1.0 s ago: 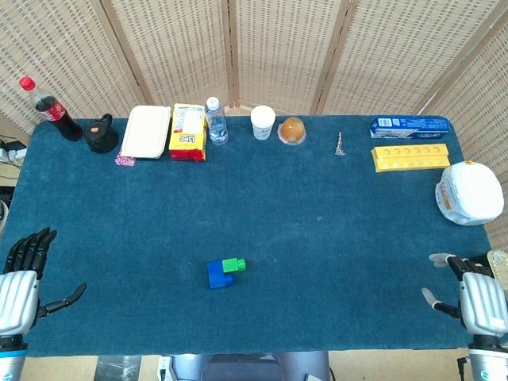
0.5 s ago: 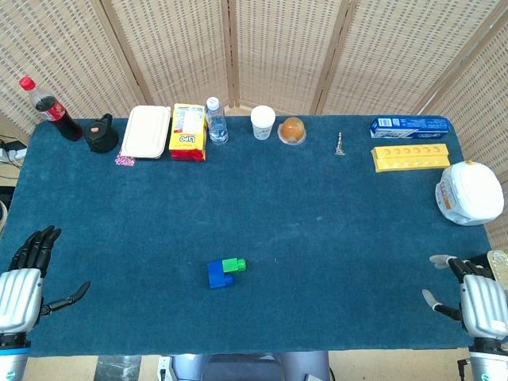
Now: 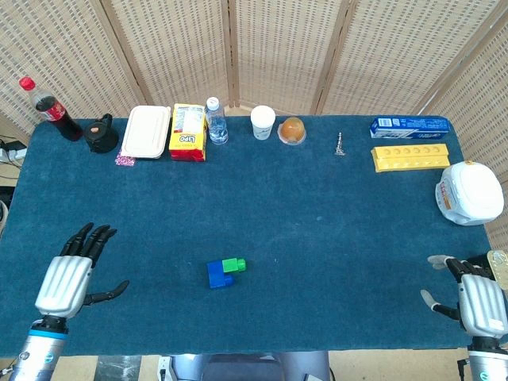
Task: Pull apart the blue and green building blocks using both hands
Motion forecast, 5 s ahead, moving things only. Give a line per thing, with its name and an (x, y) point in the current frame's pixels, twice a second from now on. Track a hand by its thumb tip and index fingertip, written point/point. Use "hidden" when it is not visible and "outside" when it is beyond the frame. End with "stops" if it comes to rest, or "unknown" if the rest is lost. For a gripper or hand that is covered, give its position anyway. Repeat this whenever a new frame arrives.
blue building block: (219, 275) (219, 275) (219, 275) (219, 275) (220, 275) (224, 274) (237, 271) (257, 255) (279, 247) (297, 248) (308, 251)
green building block: (233, 265) (233, 265) (233, 265) (233, 265) (233, 265) (238, 263) (255, 265) (278, 251) (302, 247) (320, 250) (330, 255)
left robot hand: (128, 282)/(116, 230) (188, 288)/(190, 239) (210, 291)/(213, 245) (214, 291)/(216, 250) (217, 293)/(218, 257) (221, 290)/(221, 258) (233, 286)/(239, 254) (252, 270)/(261, 237) (275, 263)/(284, 230) (294, 263)/(302, 230) (306, 266)/(313, 233)
right robot hand: (421, 291)/(428, 259) (422, 293)/(429, 260) (431, 295)/(438, 263) (436, 299)/(444, 266) (442, 301)/(452, 268) (436, 298)/(445, 266) (415, 293)/(421, 260) (389, 288)/(394, 256) (368, 287)/(370, 255) (351, 280)/(352, 249) (339, 271)/(339, 241)

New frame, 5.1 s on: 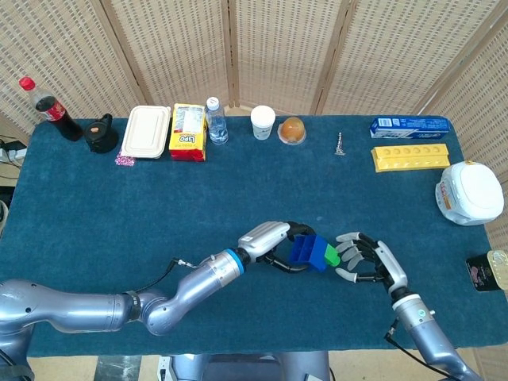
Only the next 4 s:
blue building block: (310, 252) (314, 252) (312, 249) (304, 242) (283, 240) (259, 238) (250, 243) (252, 258) (268, 273)
green building block: (331, 256) (336, 256) (335, 254) (334, 256) (338, 264) (336, 271) stops
left robot hand: (307, 267)/(314, 234) (314, 267)/(321, 234) (313, 264)/(320, 231) (303, 258)/(310, 224) (281, 256)/(289, 222) (259, 253)/(264, 220) (252, 259)/(257, 227) (250, 267)/(253, 235) (245, 258)/(245, 222)
right robot hand: (337, 270)/(337, 239) (332, 268)/(330, 240) (332, 266)/(336, 244) (334, 267)/(343, 248) (342, 275)/(348, 256) (347, 282)/(346, 258) (360, 273)/(360, 243) (369, 271)/(371, 241) (373, 271)/(375, 240)

